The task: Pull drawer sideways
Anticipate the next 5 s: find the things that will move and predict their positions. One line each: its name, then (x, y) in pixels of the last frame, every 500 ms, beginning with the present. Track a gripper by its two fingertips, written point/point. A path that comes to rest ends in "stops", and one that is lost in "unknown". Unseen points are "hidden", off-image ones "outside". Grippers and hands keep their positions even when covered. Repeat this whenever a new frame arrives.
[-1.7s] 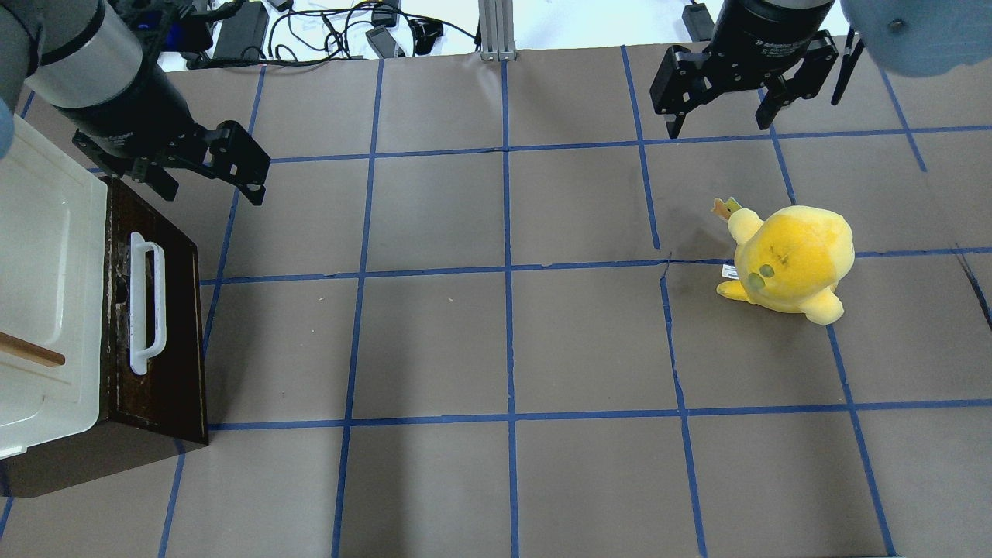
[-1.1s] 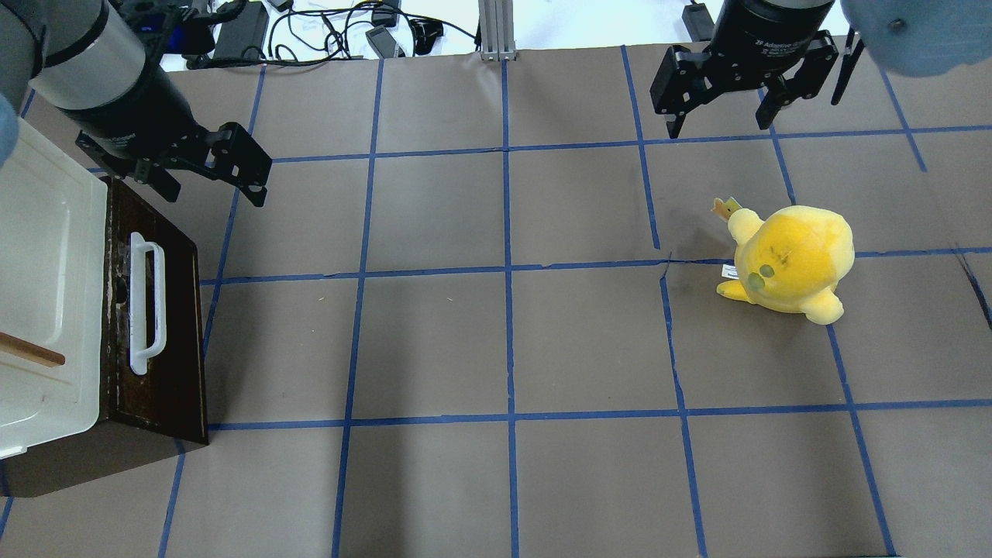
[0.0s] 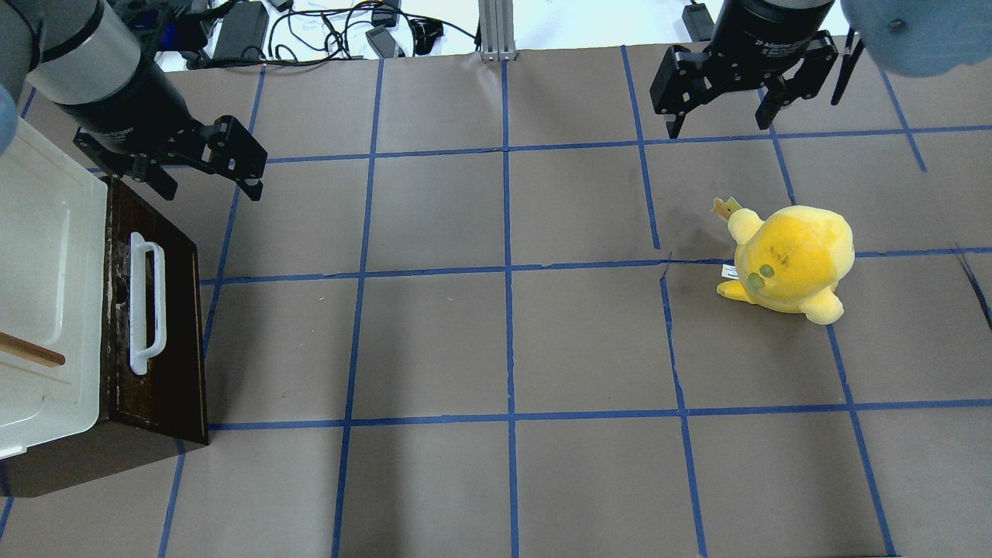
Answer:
robot's left gripper: (181, 194)/(258, 195) (184, 199)/(262, 197) (188, 197)/(266, 193) (193, 201)/(271, 195) (209, 212)/(289, 212) (199, 247)/(274, 250) (209, 259)/(278, 258) (206, 260)/(271, 259) (181, 252)/(245, 260) (161, 249)/(216, 258) (150, 264)/(206, 272)

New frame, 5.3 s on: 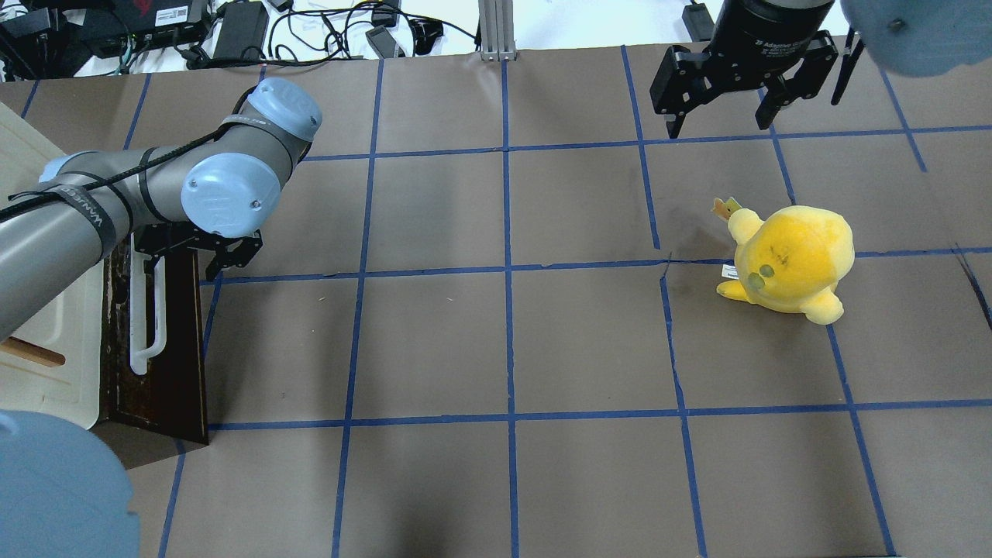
robot's left gripper: (152, 268)/(208, 275) (152, 274)/(208, 281) (152, 282)/(209, 288) (145, 287)/(203, 293) (149, 291)/(200, 296) (147, 293)/(195, 298) (147, 294)/(191, 298) (149, 294)/(188, 298) (145, 297)/(179, 300) (149, 298)/(174, 300) (153, 296)/(165, 297)

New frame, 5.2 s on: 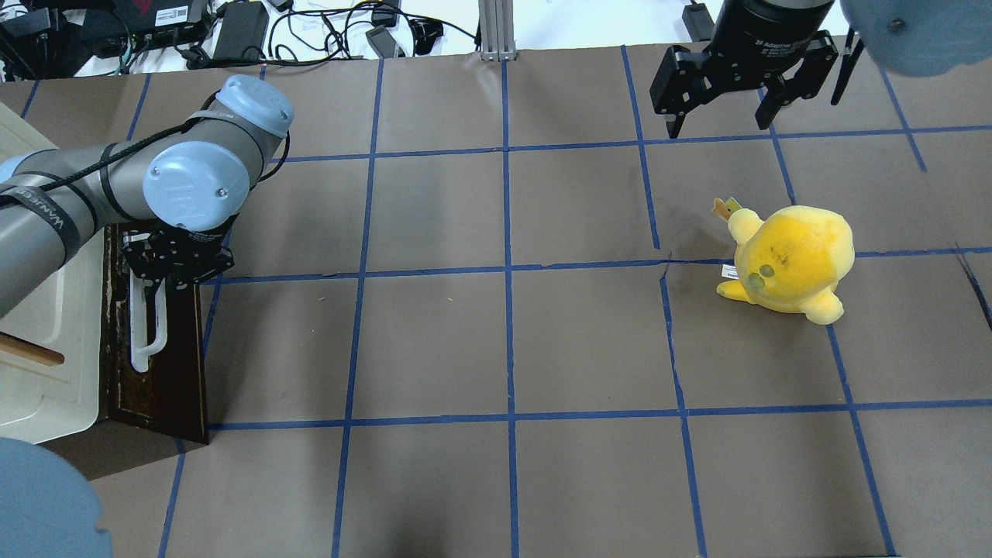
wooden drawer with white handle: (76, 318) (78, 318) (83, 318) (98, 315) (114, 312) (132, 308) (145, 305) (157, 303) (173, 300) (185, 297) (191, 296)
robot's left gripper: (152, 295)/(164, 296) (155, 295)/(167, 296) (160, 297)/(172, 298) (177, 293)/(188, 294) (192, 288)/(203, 289) (211, 284)/(222, 285) (225, 279)/(236, 280) (234, 278)/(245, 279) (254, 272)/(265, 273) (267, 269)/(278, 270) (271, 267)/(283, 268)

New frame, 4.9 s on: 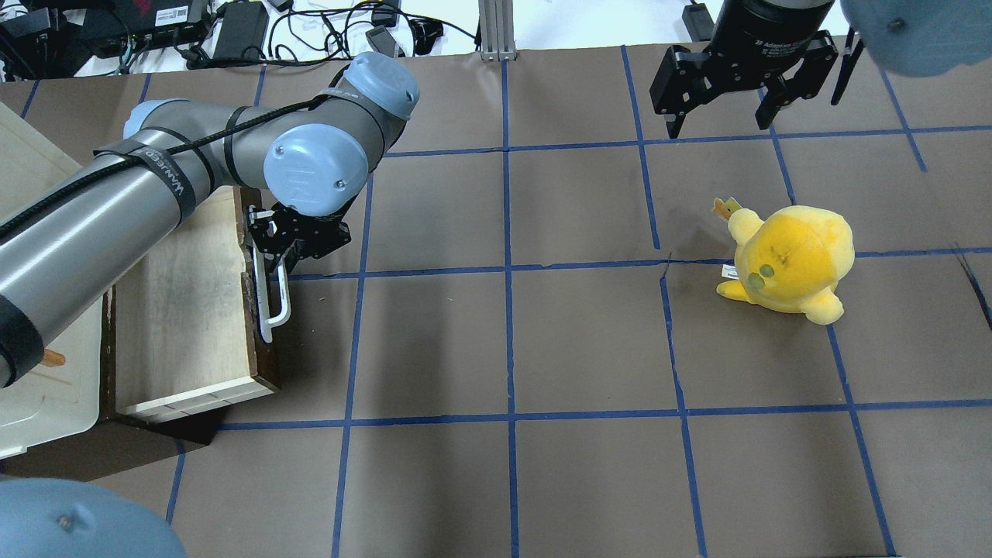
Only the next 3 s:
robot's left gripper: (272, 267)/(282, 268) (251, 255)/(305, 260) (248, 228)/(317, 230) (277, 195)/(352, 185) (253, 162)/(336, 158) (216, 150)/(298, 154) (199, 169)/(277, 173)

